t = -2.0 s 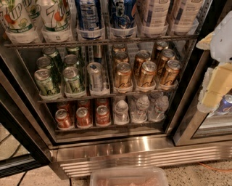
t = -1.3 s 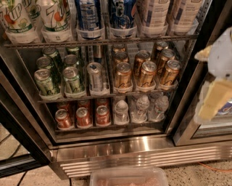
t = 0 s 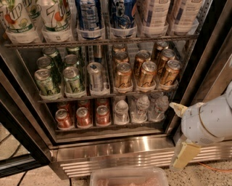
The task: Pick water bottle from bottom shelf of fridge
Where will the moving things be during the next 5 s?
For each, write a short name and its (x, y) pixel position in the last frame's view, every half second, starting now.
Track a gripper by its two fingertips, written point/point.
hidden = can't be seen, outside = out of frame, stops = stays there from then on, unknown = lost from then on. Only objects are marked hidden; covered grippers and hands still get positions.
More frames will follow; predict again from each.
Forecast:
robot gripper with yellow fingers: (170, 104)/(173, 169) (167, 115)/(166, 178) (166, 122)/(158, 178) (170, 121)/(154, 169) (171, 120)/(153, 166) (167, 121)/(148, 163) (160, 120)/(137, 154) (152, 121)/(135, 143) (151, 121)/(134, 142) (151, 118)/(132, 142) (150, 114)/(129, 137)

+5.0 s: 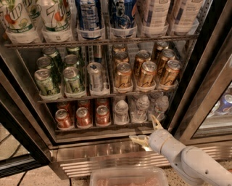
robot gripper with yellow fingers: (150, 114)/(129, 137) (150, 112)/(130, 131) (150, 112)/(132, 125) (151, 111)/(132, 123) (151, 108)/(132, 120) (150, 107)/(131, 119) (149, 107)/(131, 117) (149, 106)/(131, 115) (149, 106)/(131, 114) (149, 106)/(131, 113) (148, 107)/(133, 113)

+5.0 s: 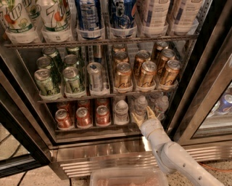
clear water bottle: (140, 109) (140, 109) (140, 109) (140, 109) (140, 109) (140, 110) (140, 110) (138, 113) stops

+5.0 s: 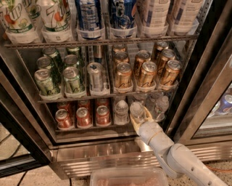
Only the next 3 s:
clear water bottle: (138, 113) (137, 114) (136, 114) (135, 120) (138, 130) (136, 132) (135, 132)
clear water bottle: (138, 103) (140, 106) (141, 108) stops
robot gripper with yellow fingers: (144, 107)/(130, 115) (144, 109)/(130, 117) (144, 111)/(129, 118) (142, 115)/(128, 124) (145, 126)/(131, 134) (143, 127)/(129, 135) (142, 126)/(128, 135)

